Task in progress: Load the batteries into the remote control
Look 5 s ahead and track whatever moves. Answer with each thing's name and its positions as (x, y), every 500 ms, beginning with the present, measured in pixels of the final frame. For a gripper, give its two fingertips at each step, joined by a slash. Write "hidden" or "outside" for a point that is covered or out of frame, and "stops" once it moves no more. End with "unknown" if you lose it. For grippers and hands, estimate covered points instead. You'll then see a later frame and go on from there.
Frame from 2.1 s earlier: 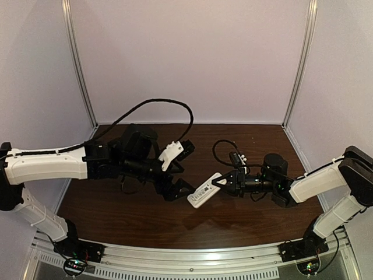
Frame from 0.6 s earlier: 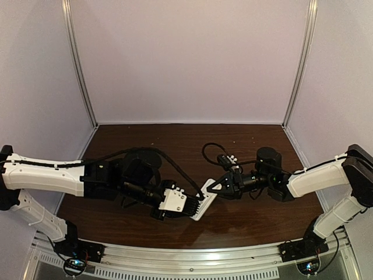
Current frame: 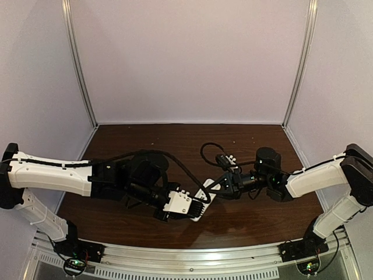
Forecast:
white remote control: (203, 200) (202, 202) (202, 202) (201, 200) (200, 199) (200, 197) (200, 195) (201, 194) (202, 188) (204, 177) (204, 173)
robot's left gripper: (196, 209)/(193, 217) (197, 209)/(195, 216) (197, 209)/(195, 215) (199, 209)/(198, 213) (199, 200)/(195, 216) (190, 178)/(192, 201) (190, 186)/(195, 202) (193, 194)/(196, 203) (192, 188)/(197, 202) (193, 183)/(187, 200) (199, 189)/(184, 200)
robot's right gripper: (206, 190)/(206, 192) (205, 192)/(205, 194) (205, 192)/(205, 194) (205, 190)/(205, 193) (205, 189)/(204, 191) (203, 189)/(203, 190) (204, 186)/(204, 187) (204, 185)/(205, 186) (206, 183)/(206, 183) (211, 174)/(210, 171) (211, 168)/(208, 163)

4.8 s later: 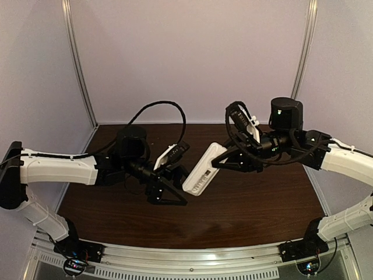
white remote control: (205, 169) (200, 179) (197, 186) (196, 190) (197, 186) (203, 168) (209, 158) hidden hidden (197, 182) (196, 183)
robot's left gripper: (198, 189)/(186, 203) (199, 190)/(183, 199) (202, 193)/(187, 194) (198, 201)/(189, 199) (200, 189)/(184, 184) (168, 130)/(167, 132) (138, 134)/(152, 135) (131, 140)/(146, 140) (129, 140)/(145, 141) stops
robot's right gripper: (212, 164)/(209, 159) (206, 178)/(203, 173) (200, 181)/(197, 175) (201, 185)/(198, 180) (200, 183)/(197, 178) (205, 162)/(207, 157) (206, 160)/(209, 156) (198, 172)/(201, 167) (193, 179)/(197, 171) (191, 187)/(196, 177) (187, 193)/(194, 178)

